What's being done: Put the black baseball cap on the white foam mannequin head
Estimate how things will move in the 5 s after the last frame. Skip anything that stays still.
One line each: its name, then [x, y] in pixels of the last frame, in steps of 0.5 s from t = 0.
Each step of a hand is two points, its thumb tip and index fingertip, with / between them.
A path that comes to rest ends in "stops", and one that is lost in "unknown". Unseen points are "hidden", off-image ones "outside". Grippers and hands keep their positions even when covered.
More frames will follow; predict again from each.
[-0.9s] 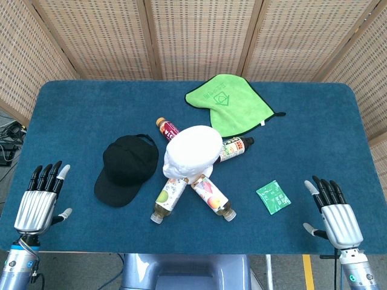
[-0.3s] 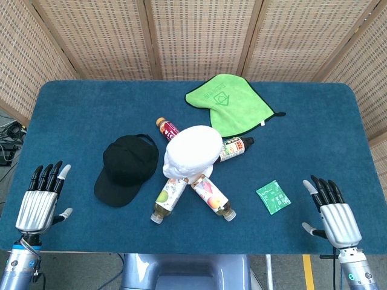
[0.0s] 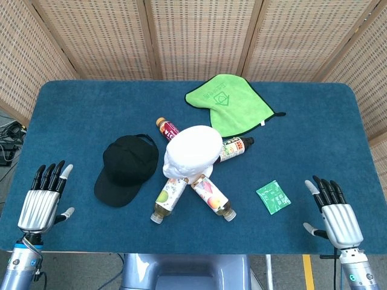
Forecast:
black baseball cap: [126, 169] [126, 169] [126, 169] [126, 169] [126, 169] [127, 169] [127, 167] [127, 160] [129, 153] [125, 143] [120, 127]
left robot hand: [73, 208]/[72, 165] [74, 207]/[74, 165] [82, 198]/[90, 168] [96, 202]/[108, 178] [103, 201]/[113, 182] [107, 199]/[116, 183] [110, 195]/[116, 183] [113, 185]/[115, 174] [115, 178]/[117, 167] [111, 166]/[109, 154] [105, 153]/[103, 139]
right robot hand: [304, 224]/[306, 181] [305, 224]/[308, 181] [305, 224]/[308, 181] [305, 223]/[308, 180] [306, 222]/[309, 179] [307, 222]/[311, 178] [307, 221]/[311, 178] [306, 221]/[309, 178] [307, 221]/[311, 178] [307, 220]/[312, 177] [308, 219]/[314, 176]

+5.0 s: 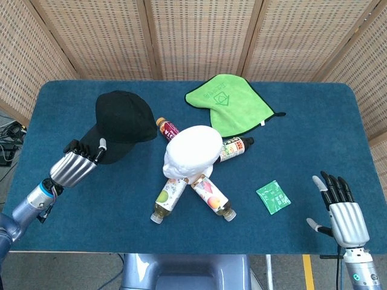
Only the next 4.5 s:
black baseball cap: [120, 127] [149, 107] [192, 125] [190, 138] [187, 149] [181, 155] stops
left robot hand: [105, 153]/[103, 139] [125, 139]/[126, 121] [167, 159]/[169, 137] [167, 169]/[170, 150] [166, 177]/[169, 159] [161, 179]/[155, 164] [162, 180]/[155, 165] [161, 180]/[169, 162] [147, 183]/[160, 161] [110, 196]/[117, 163]
right robot hand: [308, 219]/[314, 176] [310, 218]/[318, 175] [313, 216]/[323, 173] [313, 217]/[323, 174] [313, 217]/[323, 173] [312, 217]/[322, 174] [313, 217]/[323, 173] [313, 216]/[323, 173] [313, 216]/[323, 173] [311, 218]/[319, 175]

